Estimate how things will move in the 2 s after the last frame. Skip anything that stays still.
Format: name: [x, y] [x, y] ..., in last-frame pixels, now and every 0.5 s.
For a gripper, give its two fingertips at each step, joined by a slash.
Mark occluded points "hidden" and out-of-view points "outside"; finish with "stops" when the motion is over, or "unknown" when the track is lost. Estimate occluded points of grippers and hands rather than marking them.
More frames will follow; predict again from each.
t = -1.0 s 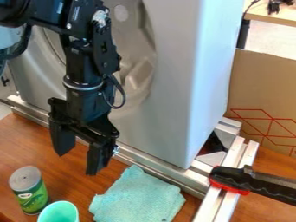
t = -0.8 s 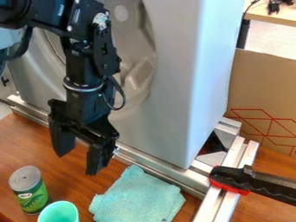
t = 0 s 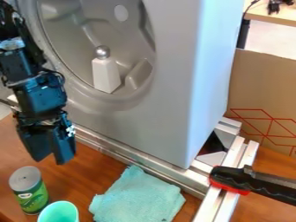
green can: [29, 190] [29, 190] [29, 190] [17, 180] [6, 170]
black robot gripper: [39, 160]/[61, 163] [39, 174]/[61, 177] [40, 184]/[62, 187] [30, 173]/[52, 178] [20, 161]/[42, 169]

